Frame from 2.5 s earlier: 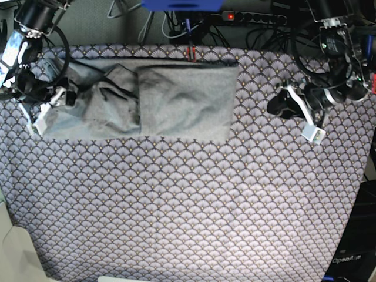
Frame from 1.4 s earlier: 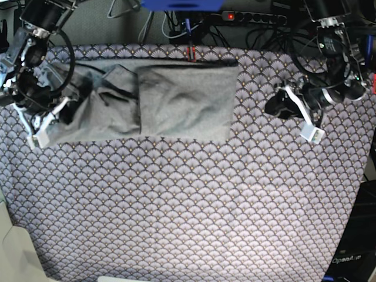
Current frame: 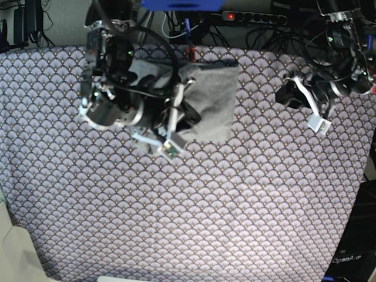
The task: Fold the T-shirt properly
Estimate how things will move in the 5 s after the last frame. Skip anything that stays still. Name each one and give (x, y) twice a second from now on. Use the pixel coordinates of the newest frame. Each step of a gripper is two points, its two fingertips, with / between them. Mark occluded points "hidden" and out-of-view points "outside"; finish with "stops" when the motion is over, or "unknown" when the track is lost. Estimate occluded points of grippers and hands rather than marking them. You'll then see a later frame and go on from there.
robot's left gripper: (285, 104)/(276, 99) (285, 104)/(276, 99) (286, 104)/(276, 99) (285, 102)/(275, 97) (283, 101)/(274, 97) (283, 102)/(273, 97) (283, 102)/(274, 97) (299, 93)/(289, 89) (290, 103)/(280, 98) (231, 109)/(222, 99) (210, 117)/(200, 107)
robot's right gripper: (196, 118)/(194, 120) (219, 103)/(218, 104) (231, 98)/(216, 116) (233, 87)/(225, 107) (176, 122)/(175, 124) (147, 121)/(146, 122) (160, 118)/(159, 120) (243, 125)/(242, 126) (211, 123)/(210, 125) (181, 133)/(181, 135) (119, 128)/(118, 129)

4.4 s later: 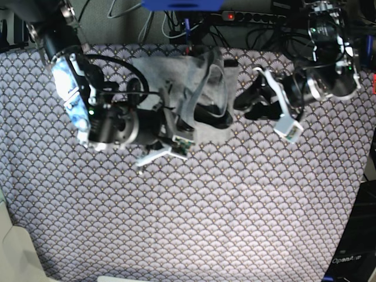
robot's left gripper: (244, 114)/(234, 105) (212, 114)/(202, 103) (204, 128)/(194, 121) (244, 139)/(234, 135) (257, 139)/(257, 139) (222, 141)/(222, 141) (203, 137)/(203, 136) (210, 130)/(210, 130) (248, 149)/(248, 149) (252, 109)/(252, 109) (218, 110)/(218, 110)
robot's right gripper: (190, 131)/(189, 133) (126, 139)/(125, 140) (112, 100)/(111, 101) (114, 92)/(113, 93) (119, 93)/(118, 94) (128, 92)/(127, 93) (128, 90)/(127, 91) (128, 87)/(127, 88) (127, 84)/(126, 85) (134, 82)/(133, 83) (154, 69)/(153, 70)

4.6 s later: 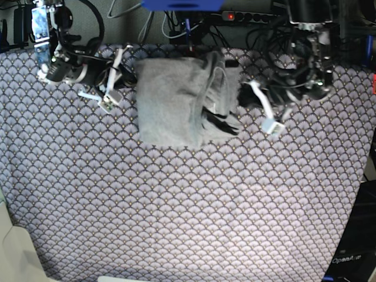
grey T-shirt: (186, 100) (183, 100) (181, 99) (179, 99) (172, 103) (160, 111) (160, 117) (159, 122) stops
robot's left gripper: (239, 103)/(238, 103) (215, 120)/(215, 120) (225, 188)/(225, 188) (257, 103)/(257, 103) (217, 86)/(217, 85) (187, 126)/(187, 126) (184, 166)/(183, 166) (260, 152)/(260, 152) (305, 73)/(305, 73) (280, 23)/(280, 23) (244, 10)/(243, 10)
robot's right gripper: (135, 82)/(134, 83) (161, 60)/(161, 61) (177, 40)/(176, 41) (159, 53)/(158, 54) (154, 57)/(153, 58) (153, 57)/(152, 58) (149, 54)/(149, 55) (117, 57)/(117, 58) (57, 47)/(56, 48) (52, 14)/(51, 15) (83, 12)/(82, 12)

